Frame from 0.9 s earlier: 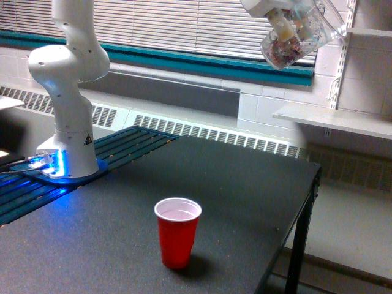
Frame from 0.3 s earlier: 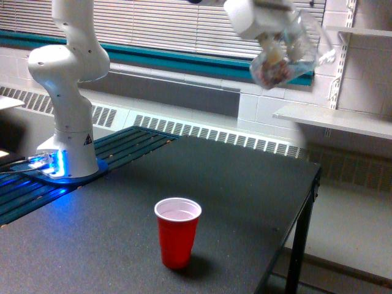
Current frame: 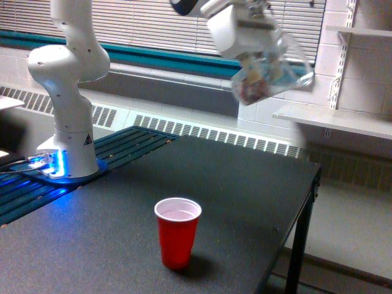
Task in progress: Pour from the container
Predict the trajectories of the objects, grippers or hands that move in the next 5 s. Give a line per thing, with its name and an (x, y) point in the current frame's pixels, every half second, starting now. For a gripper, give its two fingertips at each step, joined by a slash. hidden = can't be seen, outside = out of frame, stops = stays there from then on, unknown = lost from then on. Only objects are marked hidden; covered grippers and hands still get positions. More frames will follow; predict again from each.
clear plastic container: (273, 72) (236, 99) (205, 127) (181, 146) (166, 156) (158, 165) (149, 174) (142, 174) (148, 176) (154, 176) (157, 176)
small colorful candies: (252, 89) (218, 112) (188, 136) (165, 152) (153, 161) (148, 171) (143, 181) (137, 182) (143, 183) (149, 185) (151, 186)
gripper: (262, 78)/(264, 78) (227, 101)/(229, 101) (199, 133)/(202, 132) (175, 148)/(178, 147) (161, 159)/(164, 158) (154, 169)/(156, 168) (145, 174)/(148, 173) (135, 174)/(138, 173) (144, 176)/(146, 175) (150, 176)/(153, 175) (153, 177)/(155, 176)

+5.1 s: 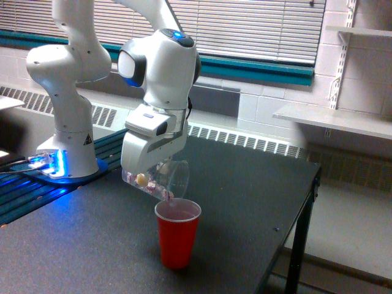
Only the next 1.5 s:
red plastic cup: (178, 232) (181, 233) (185, 234) (189, 235)

